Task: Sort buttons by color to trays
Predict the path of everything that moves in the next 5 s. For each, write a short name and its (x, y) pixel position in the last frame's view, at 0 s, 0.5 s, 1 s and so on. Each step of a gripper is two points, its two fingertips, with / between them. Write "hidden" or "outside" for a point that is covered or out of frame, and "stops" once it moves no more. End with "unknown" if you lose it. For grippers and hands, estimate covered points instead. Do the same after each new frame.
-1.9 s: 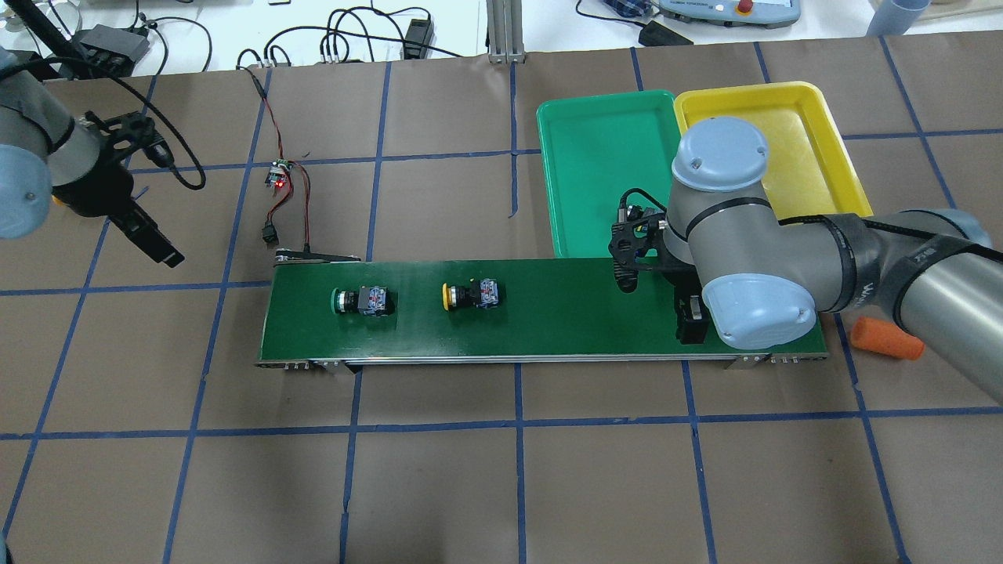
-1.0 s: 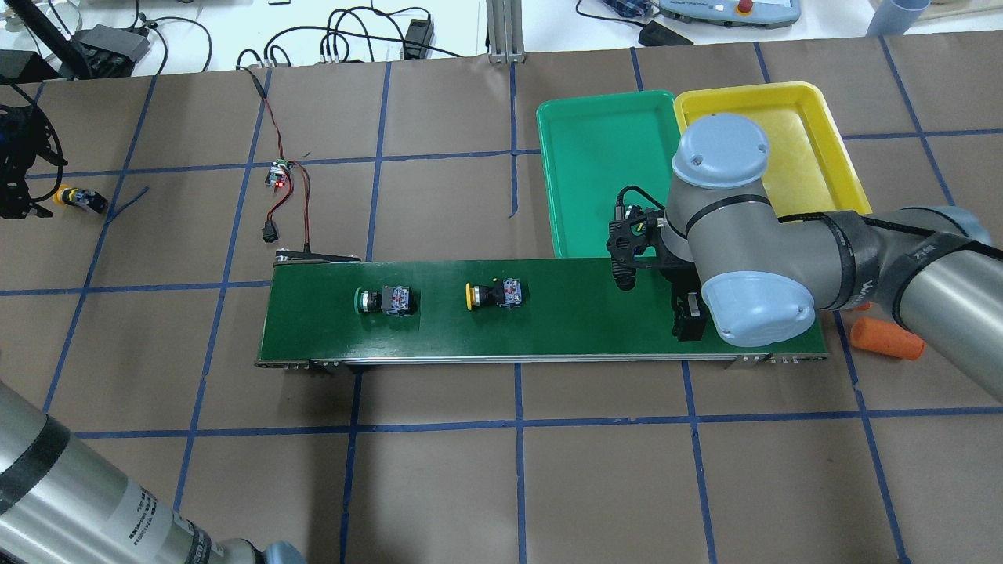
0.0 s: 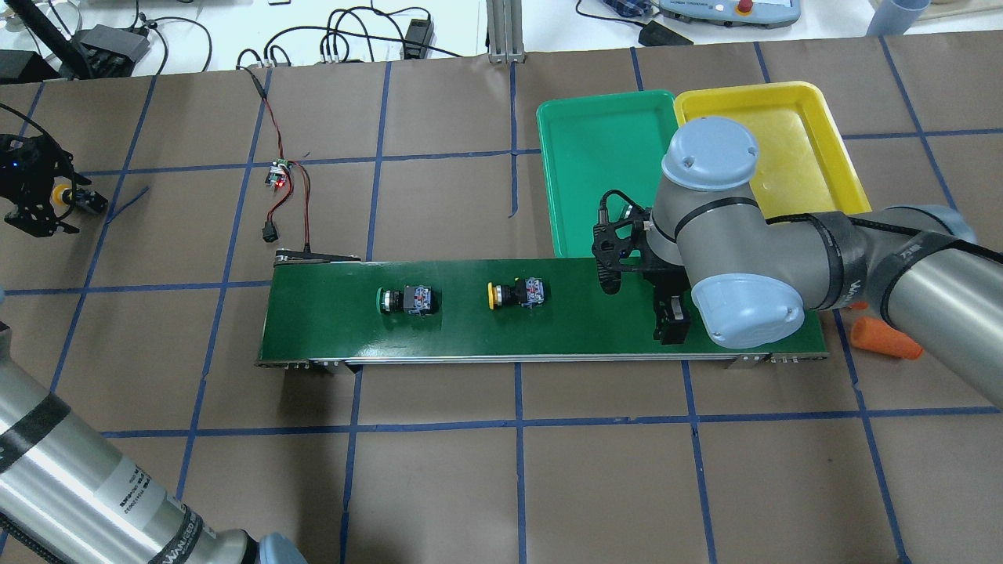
green push button: (407, 299) (417, 299) (429, 299) (440, 299) (452, 299) (463, 299) (474, 299) (484, 298) (496, 298) (508, 298) (520, 298)
yellow push button: (517, 295) (527, 294) (538, 293) (550, 294) (565, 284) (585, 262) (655, 229) (735, 213) (748, 219) (748, 219) hidden
yellow push button: (82, 199) (80, 200) (78, 205) (167, 222) (247, 250) (316, 292) (358, 315) (375, 316) (388, 315) (400, 315) (412, 315)
robot's left gripper: (84, 186)/(73, 230) (93, 192)/(86, 224) (104, 199)/(102, 214) (186, 206)/(185, 223) (293, 243)/(294, 261) (355, 281)/(359, 300) (383, 294)/(390, 316) (385, 247)/(404, 300) (378, 200)/(419, 240) (321, 207)/(382, 225) (255, 191)/(329, 204)
robot's right gripper: (660, 334)/(651, 279) (612, 332)/(602, 276) (587, 326)/(578, 271) (582, 327)/(573, 273) (581, 314)/(575, 287) (589, 292)/(583, 269) (673, 234)/(667, 211) (768, 217)/(756, 196) (775, 229)/(749, 186) (729, 259)/(703, 209) (676, 307)/(658, 253)

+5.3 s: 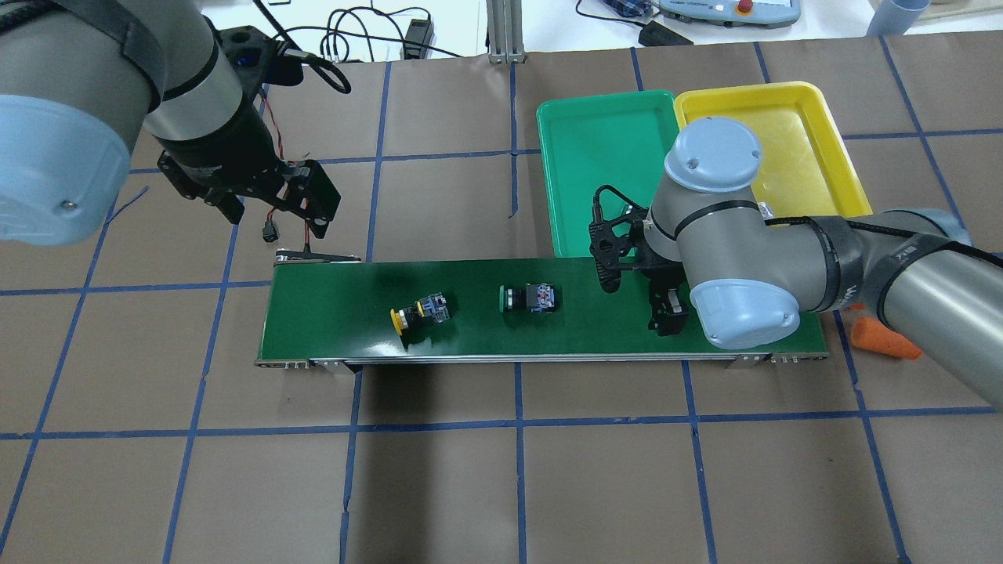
green push button: (528, 298) (540, 298) (552, 298) (564, 300) (580, 282) (601, 237) (616, 206) (612, 217) (607, 227) (603, 235) (603, 235)
yellow push button: (420, 315) (432, 314) (444, 313) (456, 313) (468, 313) (481, 313) (494, 313) (506, 313) (519, 312) (531, 312) (542, 312)
robot's left gripper: (241, 216)/(318, 229) (219, 217)/(296, 225) (207, 216)/(285, 222) (211, 233)/(288, 231) (198, 231)/(277, 225) (187, 225)/(262, 212) (189, 216)/(264, 206) (186, 214)/(262, 206) (177, 211)/(255, 203) (163, 201)/(243, 194) (156, 188)/(238, 182)
robot's right gripper: (654, 323)/(641, 268) (636, 335)/(624, 279) (614, 338)/(604, 282) (589, 334)/(582, 281) (589, 315)/(585, 290) (609, 244)/(607, 220) (638, 223)/(636, 196) (684, 245)/(673, 196) (739, 314)/(720, 263) (727, 336)/(708, 281) (713, 337)/(693, 280)

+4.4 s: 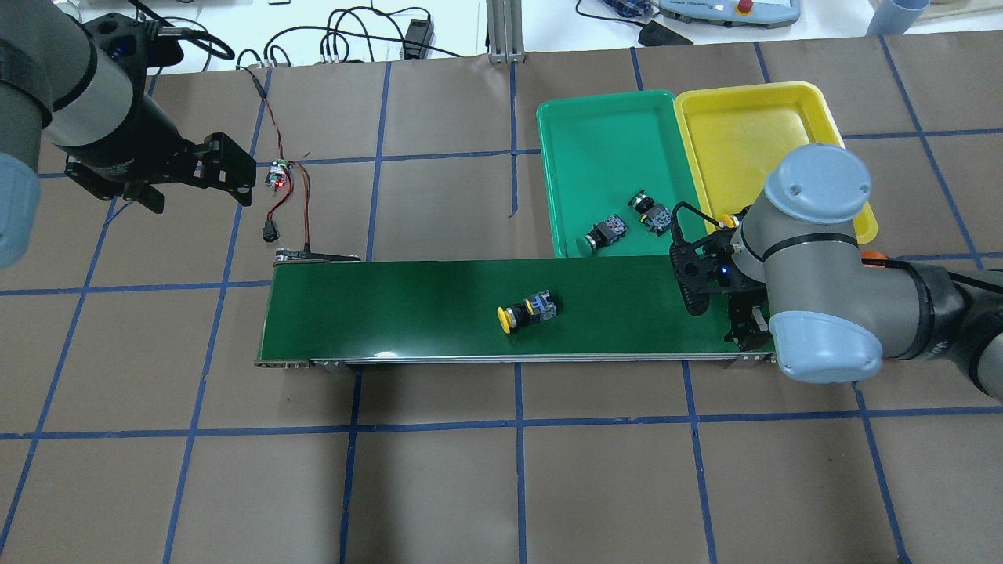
yellow push button: (528, 312) (540, 312) (552, 312) (564, 312) (576, 312) (588, 310) (605, 277) (653, 229) (727, 197) stops
robot's left gripper: (165, 205)/(244, 198) (159, 193)/(240, 186) (154, 184)/(236, 177) (159, 194)/(240, 186) (159, 203)/(241, 196) (167, 199)/(248, 195) (168, 192)/(249, 188) (171, 180)/(251, 176) stops
robot's right gripper: (730, 335)/(712, 281) (717, 337)/(697, 281) (693, 331)/(674, 275) (647, 321)/(631, 266) (616, 331)/(603, 275) (608, 329)/(596, 284) (608, 305)/(602, 285) (674, 220)/(667, 200) (754, 203)/(743, 174) (771, 205)/(751, 155) (779, 172)/(754, 119)

